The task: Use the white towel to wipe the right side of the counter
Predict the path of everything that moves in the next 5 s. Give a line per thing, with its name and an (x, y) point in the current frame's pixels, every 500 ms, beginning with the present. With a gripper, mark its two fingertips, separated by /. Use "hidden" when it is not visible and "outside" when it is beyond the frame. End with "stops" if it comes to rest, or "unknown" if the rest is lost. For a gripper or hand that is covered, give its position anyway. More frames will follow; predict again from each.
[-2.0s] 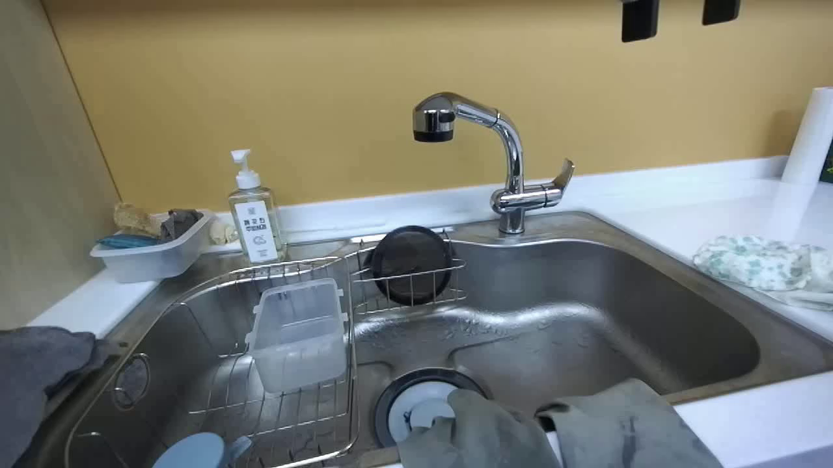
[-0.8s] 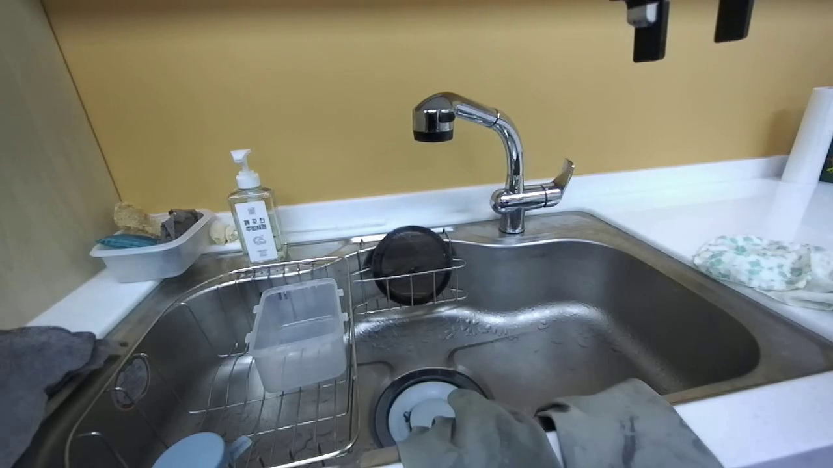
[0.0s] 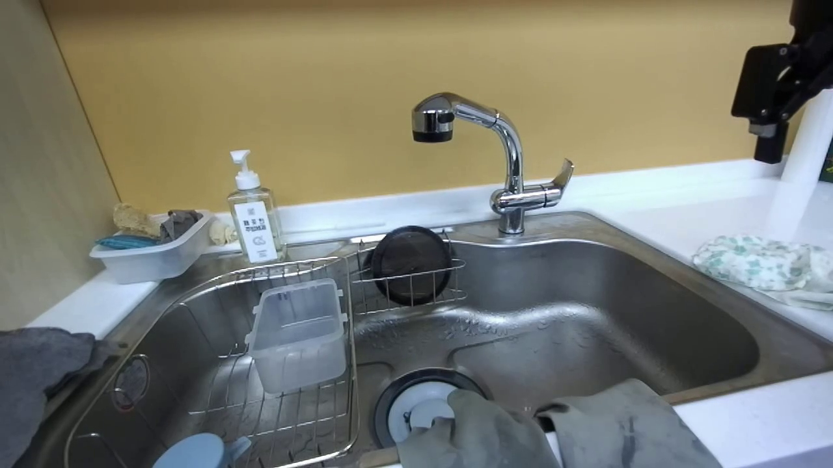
white towel with green pattern: (772, 269) (772, 269) (772, 269) (772, 269) (773, 270) (774, 270) (787, 271) (793, 272) (771, 269) (756, 266) (798, 270)
gripper: outside/(771, 160) outside/(761, 174) outside/(739, 225) (808, 252)/(715, 241) (804, 267)/(720, 251) (791, 279)/(751, 270) (810, 279)/(809, 279) outside (756, 270)/(755, 270) (707, 256)/(706, 256) (812, 268)/(811, 268)

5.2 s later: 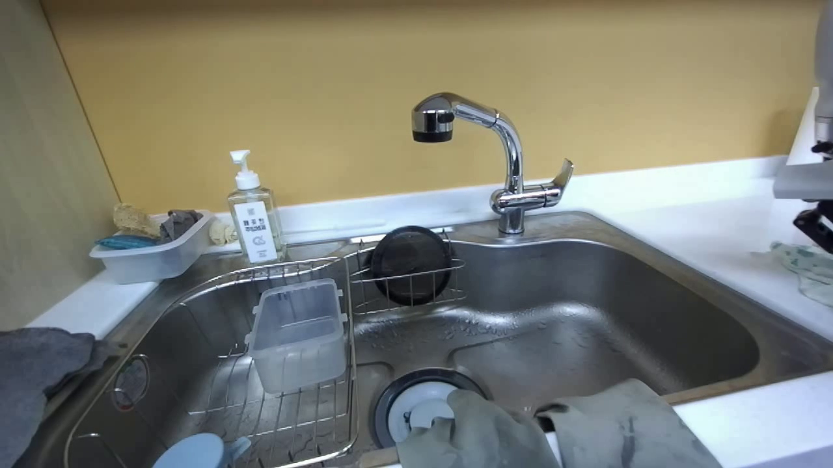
white towel with green pattern: (823, 273) (824, 282) (819, 290) (787, 274) (744, 259) (719, 252) (725, 256) (725, 263) (713, 267) (704, 262) (698, 252)
gripper: outside outside (796, 284)/(795, 284) (710, 235)/(710, 235) (649, 197)/(648, 197) (651, 172)/(651, 172) (740, 202)/(739, 202) (773, 268)/(773, 268) (752, 266)/(752, 266) (733, 261)/(733, 261) (732, 253)/(731, 253)

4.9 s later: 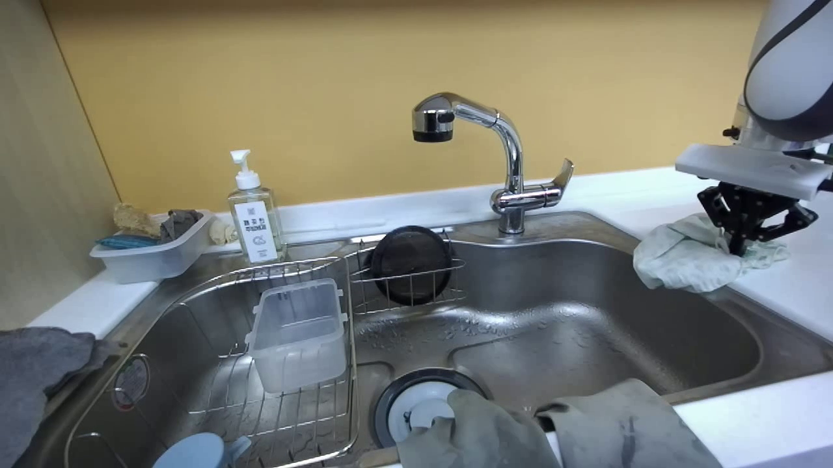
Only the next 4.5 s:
white towel with green pattern: (703, 255) (683, 244) (693, 245) (725, 256) (797, 287) (799, 291) (759, 271) (715, 253) stops
gripper: (735, 255)/(734, 255) (715, 246)/(714, 246) (706, 243)/(706, 243) (759, 260)/(758, 259) outside outside (774, 268)/(773, 268) (733, 250)/(722, 245) (769, 197)/(720, 184) (805, 141)/(713, 135)

